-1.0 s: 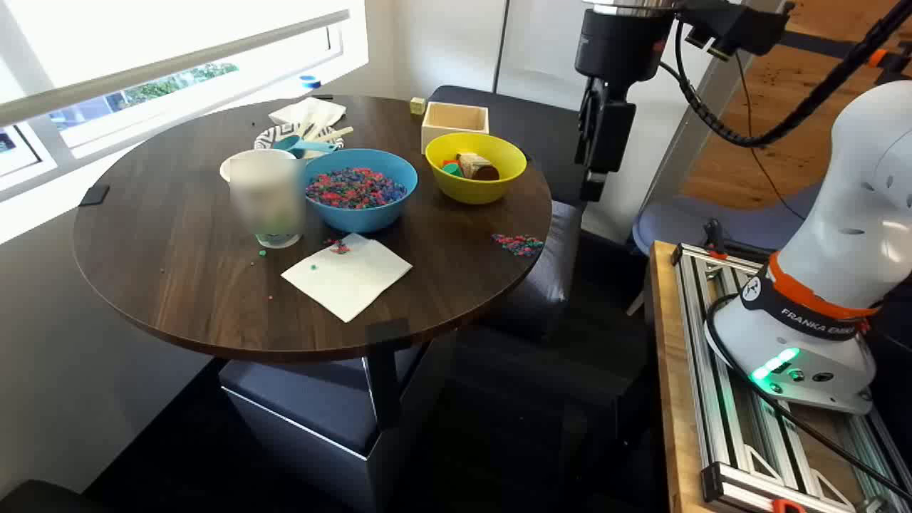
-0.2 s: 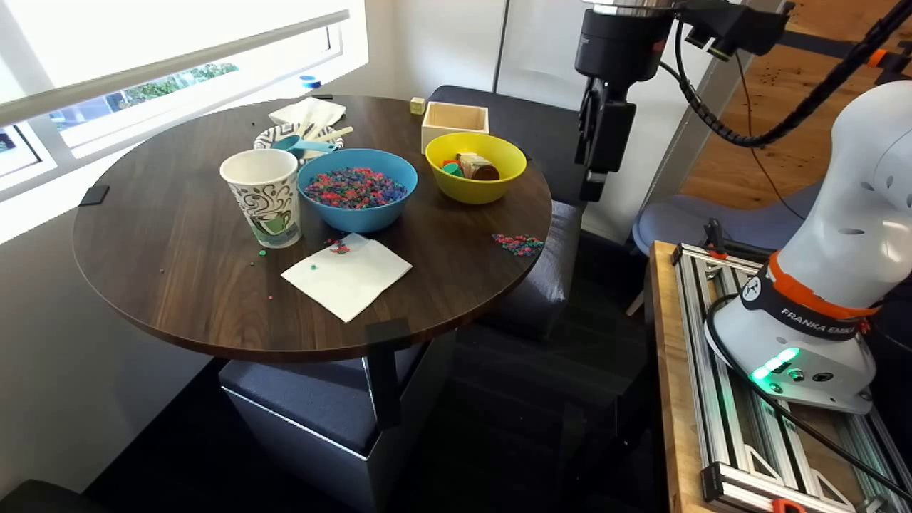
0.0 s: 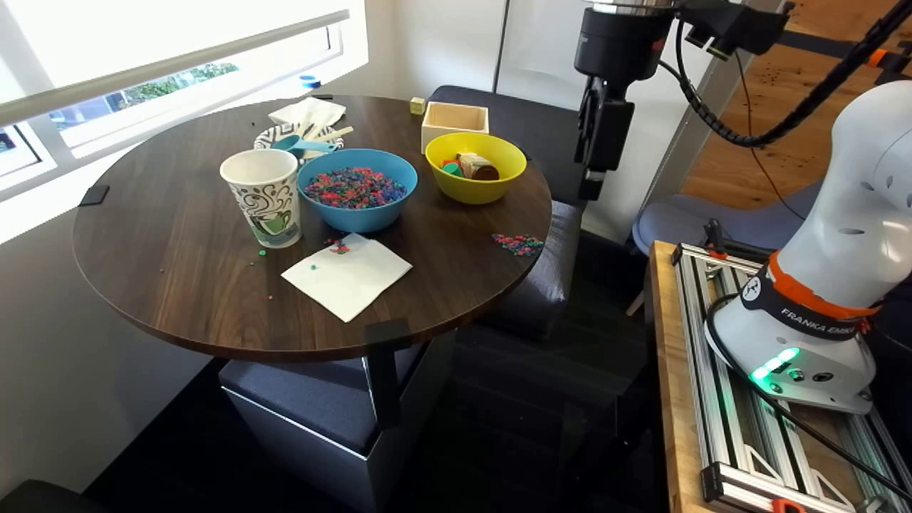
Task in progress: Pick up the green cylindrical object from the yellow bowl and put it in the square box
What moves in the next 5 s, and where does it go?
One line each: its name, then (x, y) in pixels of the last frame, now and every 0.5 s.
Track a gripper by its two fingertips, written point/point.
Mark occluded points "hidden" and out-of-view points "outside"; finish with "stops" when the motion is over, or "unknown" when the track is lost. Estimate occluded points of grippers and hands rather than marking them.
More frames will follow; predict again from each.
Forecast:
gripper: (582, 162)/(588, 197) (557, 88)/(538, 107) (539, 71)/(535, 91) (539, 69)/(535, 89) (534, 67)/(530, 87) (527, 67)/(524, 87) (515, 66)/(524, 88) (493, 103)/(512, 127) (471, 117)/(491, 140) (451, 123)/(478, 144) (452, 146)/(481, 161)

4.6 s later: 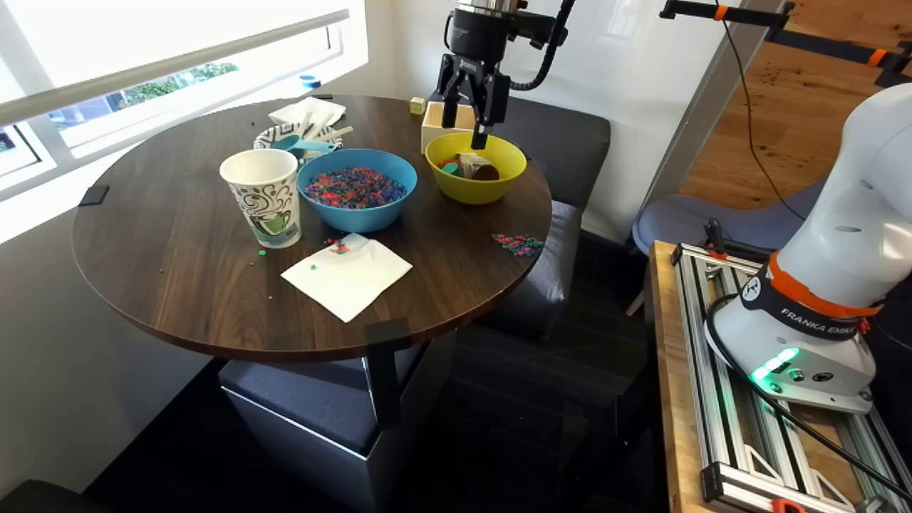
green cylinder: (452, 170) (451, 170) (450, 170) (447, 167) (444, 163) (442, 162) (441, 160) (438, 157) (435, 153) (442, 141) (450, 128)
gripper: (449, 129)/(478, 148) (453, 148)/(481, 164) (448, 155)/(474, 171) (443, 157)/(464, 172) (441, 159)/(455, 171) (435, 151)/(449, 164) (436, 151)/(448, 164) (438, 165)/(446, 173) (434, 154)/(440, 162) (465, 82)/(467, 89) (469, 57)/(468, 63)

